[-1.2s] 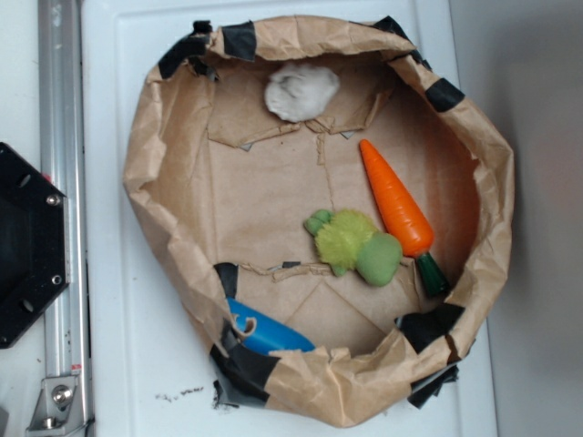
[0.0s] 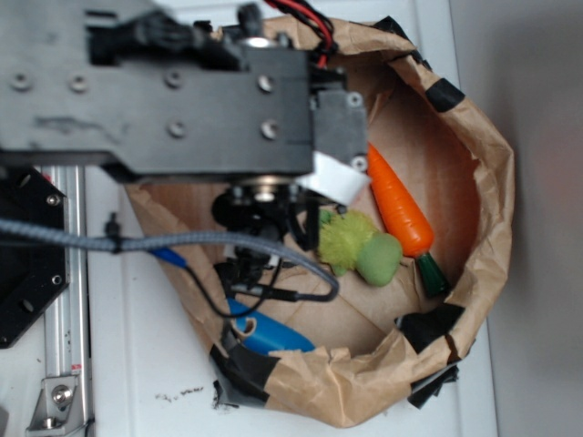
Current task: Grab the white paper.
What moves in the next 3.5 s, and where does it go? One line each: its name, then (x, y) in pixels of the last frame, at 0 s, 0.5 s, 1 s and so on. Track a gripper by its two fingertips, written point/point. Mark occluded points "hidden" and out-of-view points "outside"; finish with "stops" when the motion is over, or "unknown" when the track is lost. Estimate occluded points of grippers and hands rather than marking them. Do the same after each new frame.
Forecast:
robot's right gripper: (290, 135)/(271, 237) (357, 128)/(309, 208) (330, 109)/(273, 169) (322, 70)/(264, 132) (337, 35)/(286, 103) (335, 35)/(301, 91) (328, 51)/(297, 99) (361, 115)/(345, 188)

